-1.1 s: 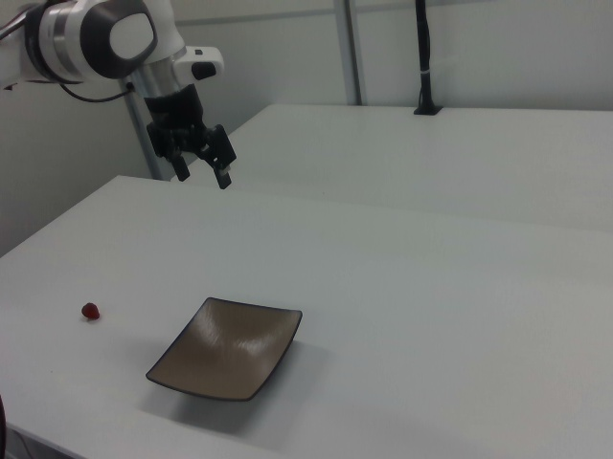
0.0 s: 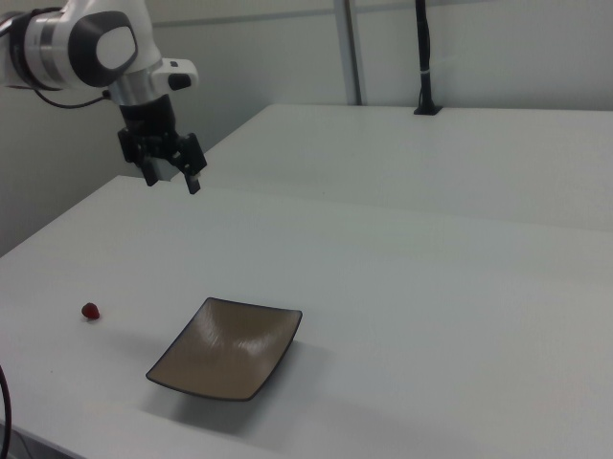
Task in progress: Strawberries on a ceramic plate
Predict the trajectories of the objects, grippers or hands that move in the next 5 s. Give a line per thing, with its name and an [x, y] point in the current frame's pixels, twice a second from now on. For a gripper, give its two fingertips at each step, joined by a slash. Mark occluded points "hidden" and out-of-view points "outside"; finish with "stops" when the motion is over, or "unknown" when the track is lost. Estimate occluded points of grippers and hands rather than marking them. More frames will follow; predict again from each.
red strawberry: [90, 311] [90, 311] [90, 311] [90, 311] [90, 311] [90, 311] [90, 311] [92, 309] [104, 292] [123, 260] [144, 237]
gripper: [194, 192]/[155, 185] [137, 190]/[98, 183] [85, 209]/[52, 200] [81, 250]/[54, 240] [95, 288]/[68, 279] [105, 307]/[77, 298] [106, 317]/[79, 309] [100, 318]/[88, 315] [109, 296]/[98, 293] [120, 250]/[107, 247] [160, 243]/[144, 241]

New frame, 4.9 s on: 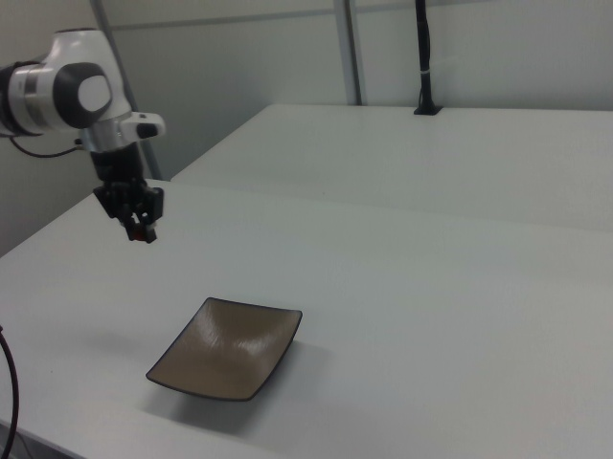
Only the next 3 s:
red strawberry: [141, 232] [167, 268] [192, 304] [213, 333] [224, 344] [227, 348] [231, 351]
gripper: [154, 241]/[138, 239] [192, 260]/[175, 258] [210, 316]/[193, 313] [225, 348]/[208, 345] [240, 353]/[218, 348] [249, 320]/[206, 312] [229, 231]/[183, 225]

